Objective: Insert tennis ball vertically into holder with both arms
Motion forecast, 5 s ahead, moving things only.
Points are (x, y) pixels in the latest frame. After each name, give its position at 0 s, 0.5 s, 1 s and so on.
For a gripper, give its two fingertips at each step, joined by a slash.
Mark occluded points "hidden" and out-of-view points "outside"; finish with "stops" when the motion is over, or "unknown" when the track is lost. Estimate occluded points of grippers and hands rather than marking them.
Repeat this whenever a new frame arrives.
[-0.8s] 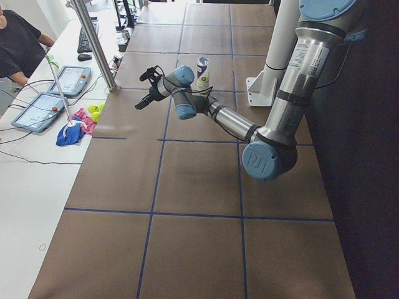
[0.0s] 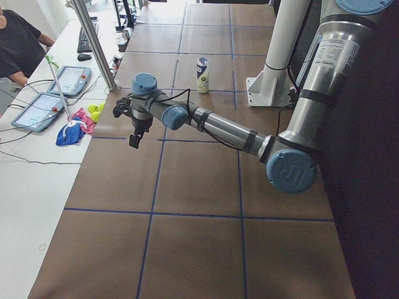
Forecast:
robot's left gripper: (137, 148)/(147, 133) (148, 179)/(155, 160) (167, 195)/(168, 173) (174, 203)/(175, 181) (179, 210)/(180, 188) (184, 214)/(185, 192) (181, 211)/(183, 189) (181, 211)/(183, 190) (181, 210)/(183, 188) (182, 206)/(184, 184) (183, 206)/(185, 185)
robot's right gripper: outside outside outside (197, 0)/outside outside stops

